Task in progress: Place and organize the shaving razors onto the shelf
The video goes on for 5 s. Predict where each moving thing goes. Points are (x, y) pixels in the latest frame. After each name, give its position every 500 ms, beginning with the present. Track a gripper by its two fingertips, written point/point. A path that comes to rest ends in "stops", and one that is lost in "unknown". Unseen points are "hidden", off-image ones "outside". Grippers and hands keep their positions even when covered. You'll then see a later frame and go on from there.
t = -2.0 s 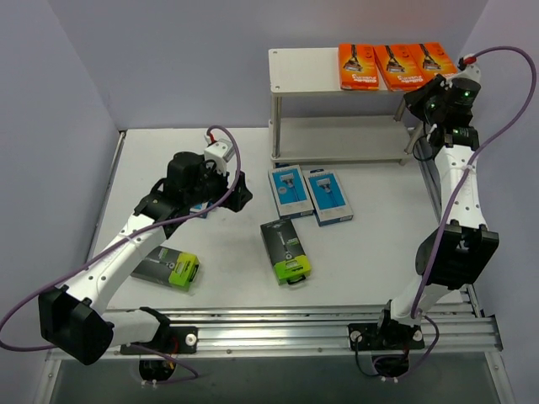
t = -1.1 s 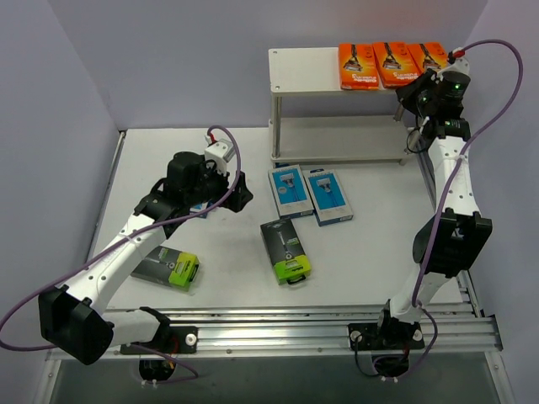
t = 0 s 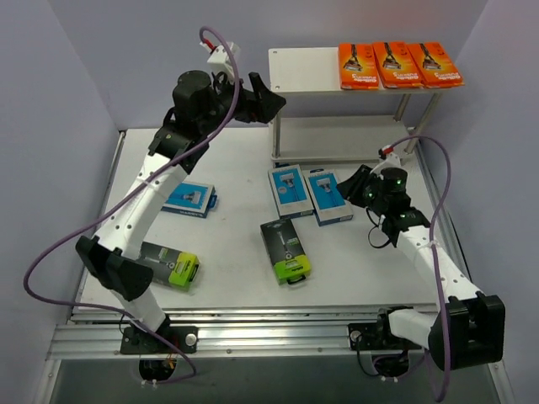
robot's left gripper: (260, 96)/(285, 100) (309, 79)/(334, 80) (316, 84)/(339, 80) (322, 79)/(343, 75) (330, 86)/(349, 82) (336, 86)/(354, 83) (339, 88)/(357, 85) (343, 88)/(360, 86) (348, 111)/(365, 112) (320, 96)/(338, 101) (234, 119)/(255, 126)
robot's right gripper: (338, 186)/(345, 188) (325, 199)/(333, 200) (323, 206)/(332, 207) (322, 207)/(332, 207) (322, 209)/(332, 209) (321, 210)/(331, 210) (321, 210)/(331, 210) (321, 209)/(330, 210) (321, 210)/(331, 211) (324, 205)/(334, 206) (312, 137)/(325, 136)

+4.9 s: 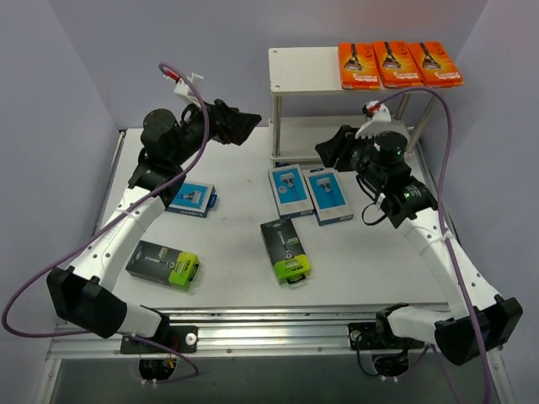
robot's left gripper: (239, 110)/(261, 117) (216, 184)/(240, 191) (229, 198)/(255, 211) (233, 203)/(258, 217) (233, 205)/(259, 219) (234, 206)/(259, 220) stops
robot's right gripper: (316, 147)/(328, 147) (277, 80)/(301, 82) (254, 80)/(286, 83) (277, 66)/(309, 74) (284, 67)/(314, 76) (286, 65)/(315, 76) (295, 62)/(323, 74) (301, 61)/(330, 73) (305, 59)/(333, 72) (311, 58)/(339, 70) (313, 57)/(340, 70)

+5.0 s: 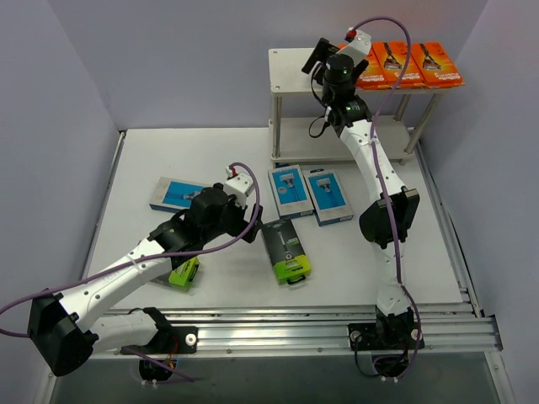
robot's left gripper: (237, 208)/(261, 223) (238, 209)/(262, 223) (237, 208)/(262, 223) (226, 201)/(252, 213) (199, 188)/(228, 197) (182, 185)/(213, 191) (180, 185)/(210, 190) (181, 185)/(211, 190) (183, 185)/(213, 190) (186, 186)/(216, 191) (187, 186)/(216, 191)
robot's right gripper: (313, 57)/(340, 70) (316, 56)/(343, 70) (315, 55)/(342, 69) (304, 68)/(332, 79) (289, 109)/(318, 114) (286, 180)/(314, 180) (293, 209)/(315, 211) (278, 240)/(296, 241) (255, 240)/(273, 239) (285, 230)/(308, 233) (279, 248)/(296, 249)

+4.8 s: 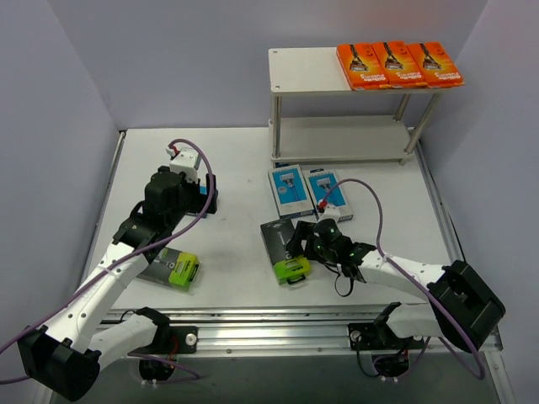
black and green razor box: (286, 251) (269, 252) (254, 253) (254, 253) (254, 253) (254, 253) (254, 253) (253, 252) (252, 250) (250, 241) (250, 238)
robot's left gripper: (187, 186)/(216, 191) (187, 186)/(217, 191) (188, 186)/(217, 192) (190, 188)/(219, 193) (194, 189)/(222, 195) (195, 189)/(223, 195) (194, 190)/(222, 195) (195, 190)/(223, 195) (196, 190)/(224, 196) (196, 191)/(224, 195) (214, 222)/(229, 209)
robot's right gripper: (287, 246)/(308, 248) (256, 247)/(272, 246) (283, 229)/(303, 231) (282, 243)/(300, 245) (286, 260)/(297, 262) (279, 275)/(286, 276) (270, 280)/(278, 281) (268, 280)/(275, 281) (267, 276)/(269, 276) (264, 257)/(266, 257) (262, 249)/(264, 250)

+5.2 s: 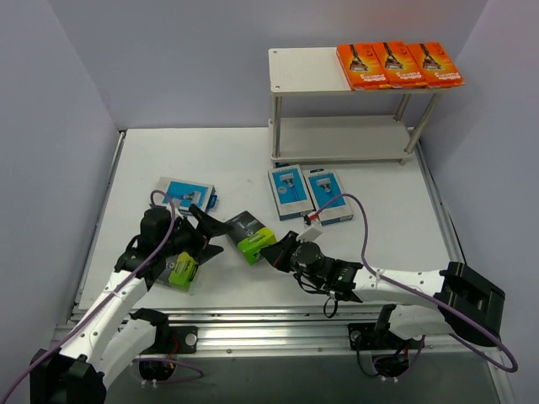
black and green razor box: (249, 237) (247, 237) (242, 238) (238, 240) (235, 242) (237, 244) (239, 243) (238, 243) (224, 223) (215, 173) (233, 106)
robot's left gripper: (222, 247)/(232, 227) (223, 263)/(230, 241) (229, 273)/(235, 249) (229, 266)/(234, 242) (230, 263)/(235, 240) (229, 262)/(232, 242) (228, 258)/(230, 245) (225, 257)/(230, 245) (209, 235)/(219, 227) (198, 189)/(210, 180) (215, 120)/(221, 108)
robot's right gripper: (261, 249)/(263, 250) (258, 249)/(259, 250) (252, 254)/(254, 255) (245, 256)/(247, 256) (240, 260)/(242, 260) (236, 263)/(238, 263) (231, 265)/(240, 268) (241, 259)/(251, 261) (268, 245)/(279, 249) (275, 251)/(288, 255) (284, 248)/(297, 253)

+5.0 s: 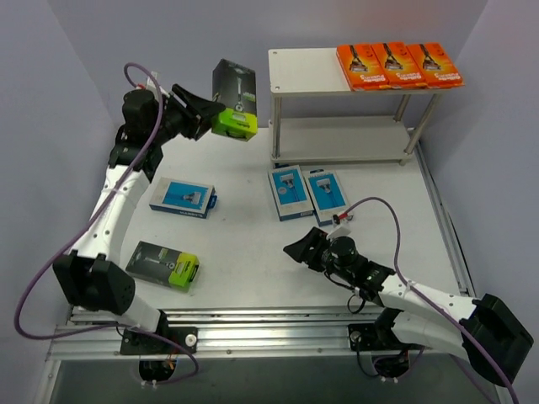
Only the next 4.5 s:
black and green razor box: (234, 100) (273, 73) (293, 54) (296, 54) (295, 60) (292, 63) (287, 66) (282, 69) stops
robot's left gripper: (218, 117)/(224, 105) (263, 88)/(267, 76) (277, 71)/(280, 58) (281, 74)/(284, 61) (280, 75)/(283, 60) (276, 79)/(280, 59) (272, 85)/(281, 67) (266, 91)/(280, 74) (262, 92)/(277, 76) (252, 74)/(268, 61)

